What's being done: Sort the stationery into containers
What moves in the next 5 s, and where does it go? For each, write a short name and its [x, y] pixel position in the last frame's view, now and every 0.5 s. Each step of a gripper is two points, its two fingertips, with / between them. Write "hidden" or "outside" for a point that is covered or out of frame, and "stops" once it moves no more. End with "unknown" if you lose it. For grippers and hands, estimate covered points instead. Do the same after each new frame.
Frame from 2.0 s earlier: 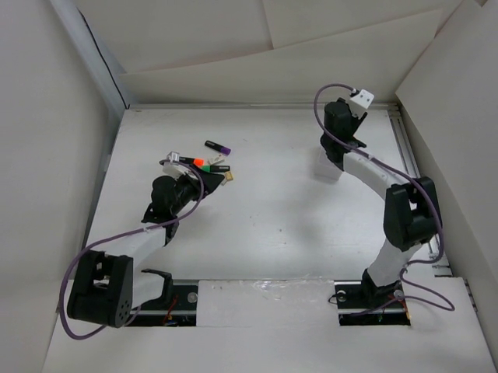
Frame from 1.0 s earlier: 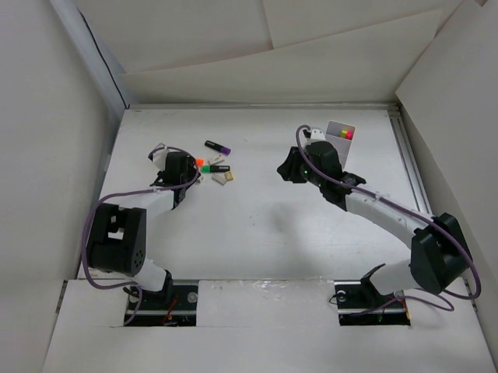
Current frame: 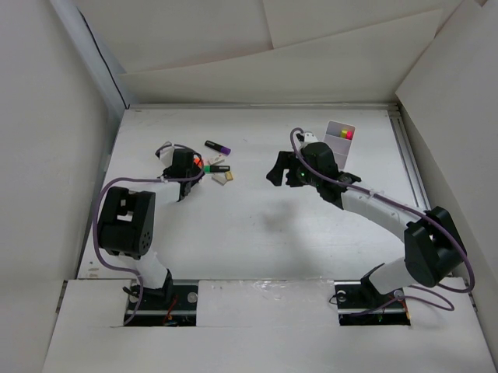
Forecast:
pink eraser: [198, 178] [199, 180] [202, 185] hidden hidden [235, 170] [256, 185] [260, 190] [263, 190] [268, 188] [280, 181]
robot's left gripper: [189, 179]/[198, 172] [193, 180]/[197, 178] [195, 186]/[207, 179] [194, 188]/[205, 181] [195, 185]/[203, 181] [224, 176]/[232, 174] [250, 189]/[257, 191] [256, 188]/[263, 191] [256, 190]/[263, 193] [252, 186]/[267, 192] [249, 185]/[265, 191]
robot's right gripper: [267, 176]/[285, 175] [261, 179]/[277, 177] [251, 188]/[267, 185] [250, 188]/[266, 186] [252, 182]/[269, 180] [265, 171]/[281, 170] [264, 174]/[278, 174] [253, 182]/[263, 183] [254, 184]/[258, 184] [263, 178]/[266, 179] [271, 175]/[274, 176]

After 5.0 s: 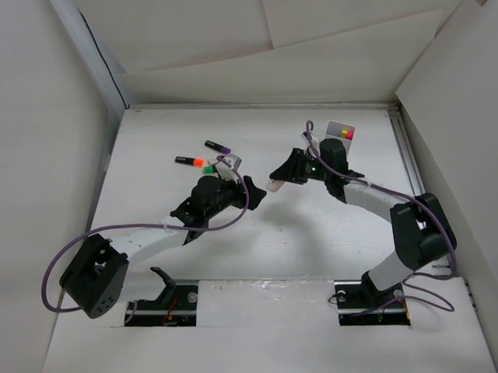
pink eraser: [275, 184] [322, 153] hidden hidden hidden hidden hidden hidden hidden hidden hidden
robot's left gripper: [249, 185]/[265, 191] [241, 185]/[257, 188] [229, 185]/[245, 185] [227, 186]/[242, 184] [221, 186]/[237, 183] [217, 187]/[233, 183] [207, 187]/[217, 183] [210, 176]/[220, 170] [211, 182]/[220, 177] [216, 179]/[224, 174] [218, 179]/[222, 176]
robot's right gripper: [271, 175]/[274, 176] [322, 144]/[327, 147] [352, 132]/[358, 136] [348, 134]/[355, 138] [349, 136]/[355, 140] [345, 134]/[358, 141] [345, 129]/[345, 129] [314, 148]/[317, 149] [305, 155]/[312, 155] [302, 158]/[309, 159] [295, 159]/[311, 161]

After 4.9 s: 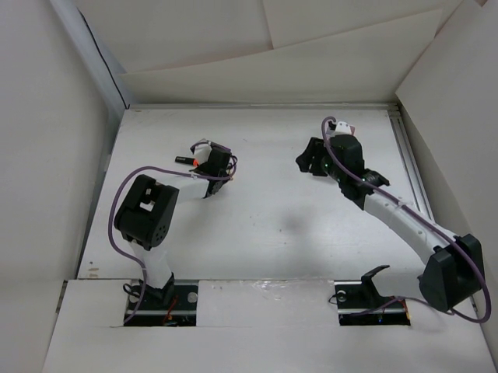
plain off-white eraser: hidden hidden [243, 185] [246, 186] [248, 187] [248, 187] [248, 187] [254, 187] [284, 162] [326, 148] hidden
robot's left gripper: [218, 178]/[223, 176] [218, 182]/[223, 180] [236, 181]/[240, 181] [244, 184]/[248, 184] [246, 184]/[249, 185] [246, 184]/[249, 185] [246, 183]/[249, 184] [240, 180]/[250, 183] [237, 179]/[248, 182] [225, 184]/[238, 182] [217, 187]/[229, 184]
robot's right gripper: [297, 159]/[311, 160] [286, 168]/[294, 168] [264, 177]/[274, 177] [251, 175]/[259, 175] [247, 175]/[252, 176] [246, 176]/[249, 176] [247, 177]/[248, 177] [253, 176]/[254, 176] [287, 151]/[288, 152] [344, 134]/[345, 135] [342, 130]/[343, 131]

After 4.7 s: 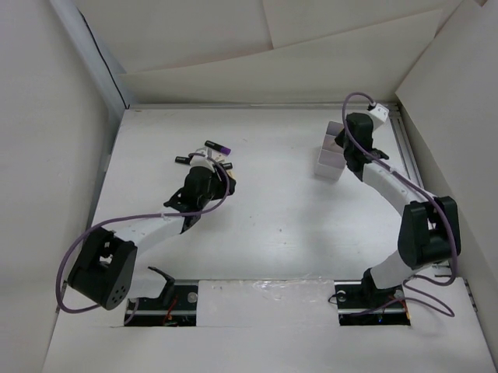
small yellow eraser: [229, 176] [229, 176] [229, 176] [229, 176] hidden hidden hidden hidden hidden [258, 191] [259, 190]
robot's left gripper: [222, 183]/[234, 181] [216, 188]/[229, 184] [216, 187]/[229, 184] [216, 184]/[229, 180] [222, 179]/[232, 176] [226, 175]/[233, 173] [229, 177]/[232, 176] [247, 188]/[250, 188] [256, 194]/[259, 194] stops
robot's right gripper: [345, 132]/[346, 133] [342, 136]/[344, 136] [338, 134]/[345, 138] [336, 137]/[336, 137] [304, 154]/[312, 156] [295, 160]/[304, 163] [289, 162]/[304, 166] [271, 170]/[286, 172] [261, 175]/[272, 177] [254, 185]/[263, 187] [254, 188]/[257, 189]

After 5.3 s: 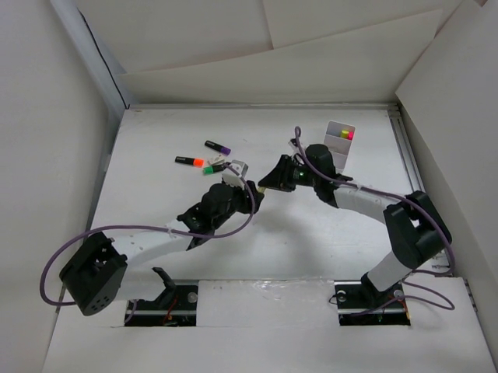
small yellow eraser: [261, 189] [307, 158] hidden hidden hidden hidden hidden hidden hidden hidden hidden
robot's left gripper: [251, 190]/[263, 194] [242, 183]/[261, 188] [241, 190]/[260, 193] [237, 188]/[255, 190] [230, 187]/[249, 186] [225, 176]/[241, 172] [210, 161]/[225, 154] [209, 162]/[226, 156] [207, 163]/[223, 157] stops
robot's right gripper: [259, 183]/[261, 184] [303, 153]/[305, 156] [343, 126]/[348, 129] [343, 138]/[347, 141] [338, 138]/[349, 143] [333, 143]/[333, 143] [314, 153]/[315, 153] [304, 153]/[316, 157] [303, 154]/[315, 157] [299, 154]/[314, 158] [298, 154]/[314, 158]

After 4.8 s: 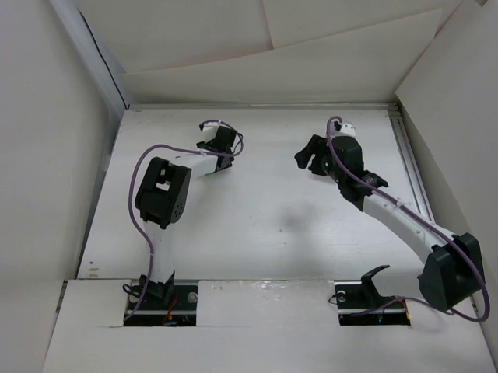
pink highlighter: hidden [350, 135] hidden hidden hidden [350, 135] [350, 135] [340, 134] [335, 134] stops
robot's left gripper: [211, 162]/[223, 157] [230, 143]/[244, 139] [304, 149]/[317, 151] [333, 142]/[346, 145] [337, 141]/[350, 145] [331, 143]/[344, 146] [329, 141]/[345, 145] [319, 146]/[337, 150] [257, 137]/[275, 134] [225, 152]/[240, 144] [215, 157]/[228, 148]
robot's right gripper: [297, 155]/[313, 159] [313, 150]/[329, 155] [348, 124]/[367, 133] [350, 128]/[369, 137] [351, 132]/[370, 140] [350, 133]/[369, 140] [346, 135]/[365, 142] [344, 137]/[363, 143] [349, 145]/[349, 145] [334, 147]/[345, 150] [328, 149]/[341, 151]

